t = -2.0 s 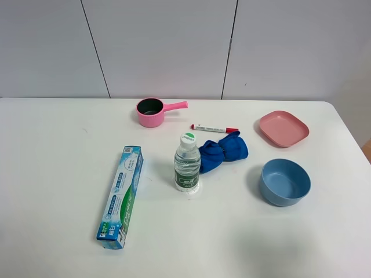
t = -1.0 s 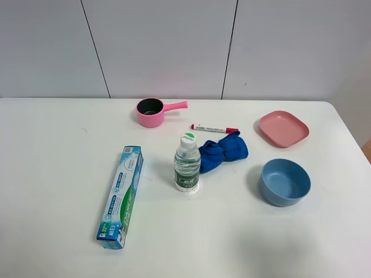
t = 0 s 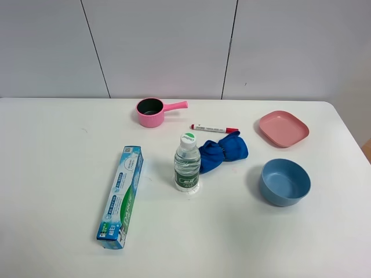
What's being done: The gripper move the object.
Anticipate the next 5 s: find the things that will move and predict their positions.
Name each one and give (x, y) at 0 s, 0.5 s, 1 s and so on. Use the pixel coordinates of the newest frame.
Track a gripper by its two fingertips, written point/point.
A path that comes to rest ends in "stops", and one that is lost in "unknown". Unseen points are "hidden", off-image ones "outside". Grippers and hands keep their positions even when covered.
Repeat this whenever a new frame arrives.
white marker with red cap: (214, 129) (214, 129) (214, 129) (214, 129) (214, 129) (214, 129) (214, 129) (214, 130) (214, 130) (214, 131) (227, 96)
black robot gripper: outside (354, 87)/(370, 92) (290, 86)/(316, 87) (241, 96)/(261, 90) (219, 110)/(235, 106) (213, 125)/(227, 122) (212, 135)/(225, 131) (212, 136)/(220, 131) (213, 137)/(214, 132) (213, 138)/(209, 133) (222, 104)/(217, 96)

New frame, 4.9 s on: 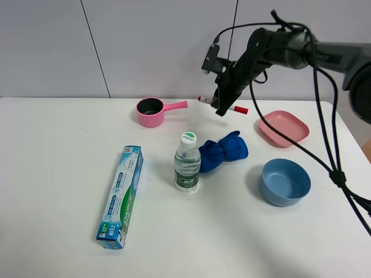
white marker with red cap: (223, 105) (222, 100) (207, 123) (211, 155) (221, 183) (223, 206) (235, 229) (237, 212) (236, 206) (237, 209) (237, 212)
black robot gripper: (220, 115)/(214, 107) (217, 107)/(210, 100) (204, 134)/(194, 127) (217, 178)/(199, 160) (232, 214)/(210, 189) (234, 240)/(213, 213) (244, 265)/(225, 235) (241, 244)/(227, 216) (237, 238)/(225, 210) (235, 239)/(226, 212) (233, 238)/(224, 219)

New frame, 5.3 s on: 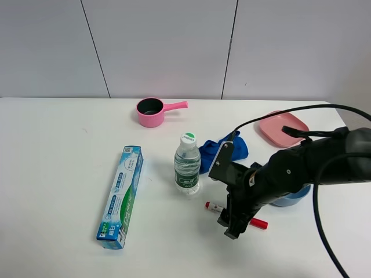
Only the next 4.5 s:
black robot gripper: (231, 237)/(223, 224) (215, 174)/(222, 171) (233, 89)/(256, 95) (287, 36)/(309, 41) outside outside outside outside outside outside

